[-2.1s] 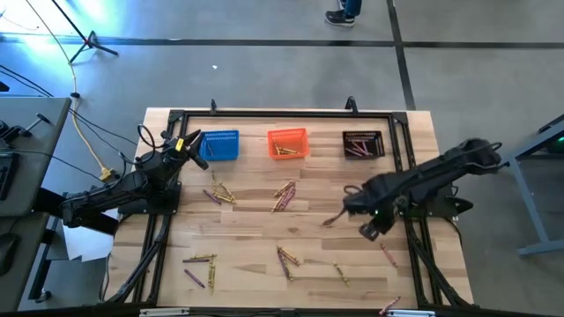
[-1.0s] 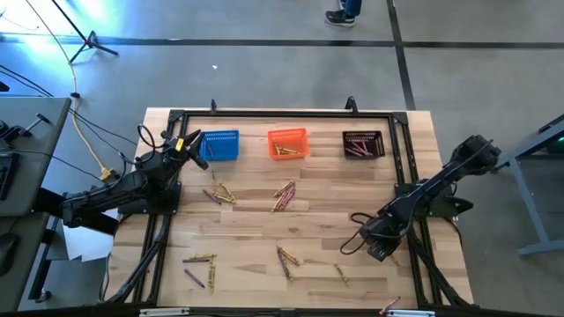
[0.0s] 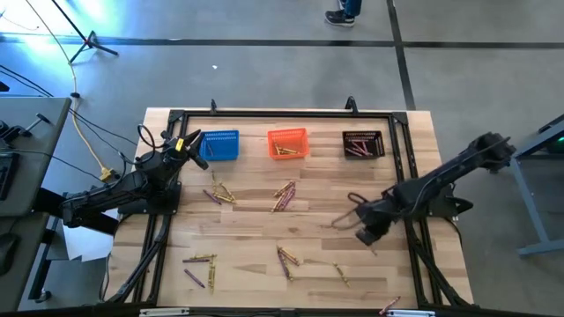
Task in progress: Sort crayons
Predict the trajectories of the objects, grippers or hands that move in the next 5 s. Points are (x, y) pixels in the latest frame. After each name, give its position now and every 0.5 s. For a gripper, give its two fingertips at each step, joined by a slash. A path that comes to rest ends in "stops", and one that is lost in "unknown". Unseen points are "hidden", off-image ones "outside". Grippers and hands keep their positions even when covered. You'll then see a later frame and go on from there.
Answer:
pink crayon: (368, 245) hidden hidden hidden (361, 141) (361, 140) hidden hidden (360, 140) stops
robot's right gripper: (367, 242)/(367, 242) (345, 191)/(345, 191) (347, 153)/(348, 153) (350, 142)/(351, 142) (356, 132)/(356, 132) (363, 136)/(365, 135) (350, 132)/(354, 128) (326, 152)/(327, 146) (302, 178)/(301, 171) (281, 197)/(278, 191) (276, 210)/(273, 205)

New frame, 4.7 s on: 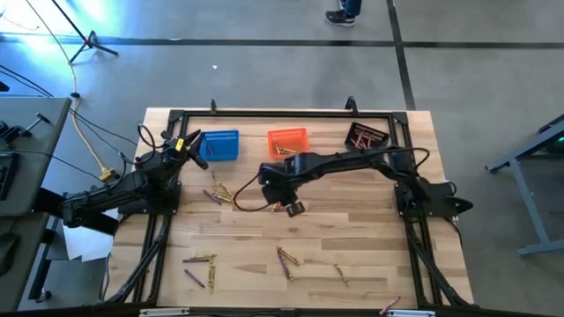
pink crayon: hidden hidden hidden hidden hidden (288, 201) (289, 198) (290, 197) (295, 203) (304, 218) (310, 231)
pink crayon: hidden hidden hidden hidden hidden hidden (288, 195) (289, 194) (293, 200) (303, 217) (310, 229)
robot's right gripper: (279, 201)/(276, 196) (277, 212)/(273, 207) (270, 210)/(267, 205) (273, 212)/(270, 208) (265, 209)/(265, 209) (268, 207)/(267, 206) (274, 207)/(271, 203) (277, 201)/(275, 197) (276, 201)/(275, 200) (274, 197)/(274, 197) (279, 150)/(279, 150)

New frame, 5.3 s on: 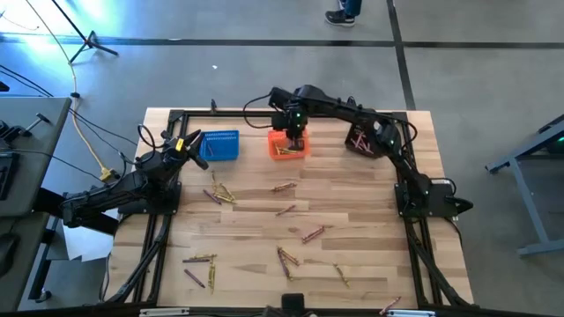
pink crayon: (285, 210) (285, 210) (285, 210) hidden hidden hidden hidden hidden hidden hidden (363, 136)
robot's right gripper: (290, 138)/(290, 138) (291, 144)/(291, 140) (289, 188)/(288, 185) (284, 210)/(283, 206) (282, 213)/(280, 207) (282, 213)/(280, 207) (289, 208)/(289, 207) (307, 190)/(307, 189) (335, 145)/(335, 144) (361, 134)/(362, 134) (363, 135)/(366, 131)

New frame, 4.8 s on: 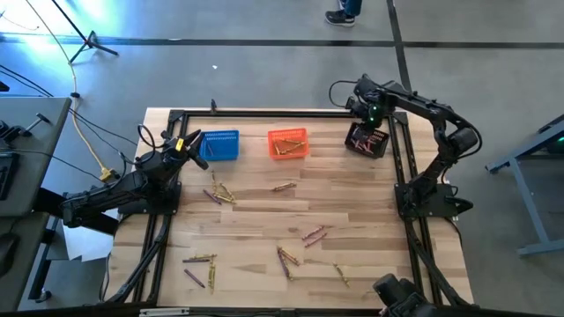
robot's right gripper: (364, 134)/(366, 132) (362, 148)/(366, 145) (343, 194)/(346, 189) (311, 234)/(312, 228) (314, 248)/(315, 241) (315, 245)/(313, 238) (317, 242)/(317, 241) (339, 228)/(339, 227) (356, 162)/(356, 161) (362, 137)/(364, 135) (345, 148)/(348, 144)

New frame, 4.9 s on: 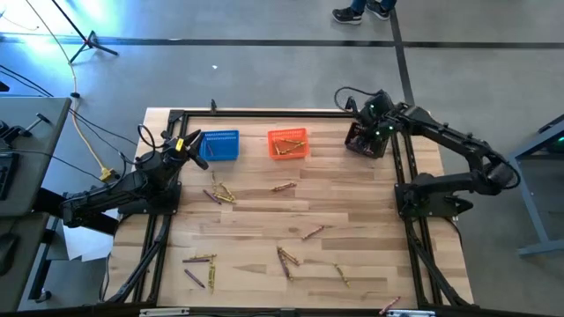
pink crayon: (313, 233) (313, 233) (313, 233) hidden hidden hidden (362, 138) (363, 140) hidden (364, 142) (364, 142)
robot's right gripper: (353, 141)/(357, 137) (323, 208)/(321, 202) (311, 241)/(308, 235) (311, 238)/(309, 233) (314, 225)/(314, 225) (340, 158)/(340, 157) (365, 136)/(365, 136) (366, 146)/(368, 142) (351, 199)/(352, 195) (341, 255)/(343, 251) (341, 274)/(344, 271)

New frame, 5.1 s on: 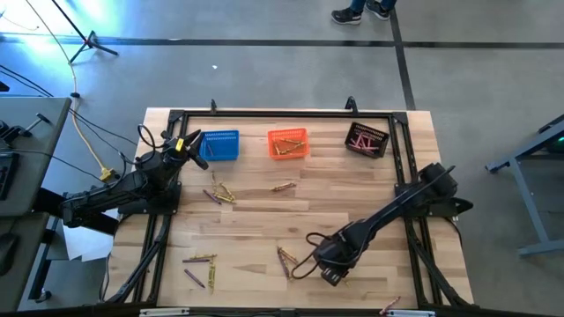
yellow crayon: (342, 275) (344, 274) hidden hidden (286, 138) stops
robot's right gripper: (341, 274)/(344, 271) (342, 269)/(344, 267) (335, 266)/(335, 266) (317, 199)/(318, 198) (282, 137)/(283, 137) (293, 142)/(294, 136) (336, 197)/(338, 192) (369, 250)/(369, 243) (391, 293)/(388, 285) (406, 305)/(400, 298) (397, 305)/(391, 298)

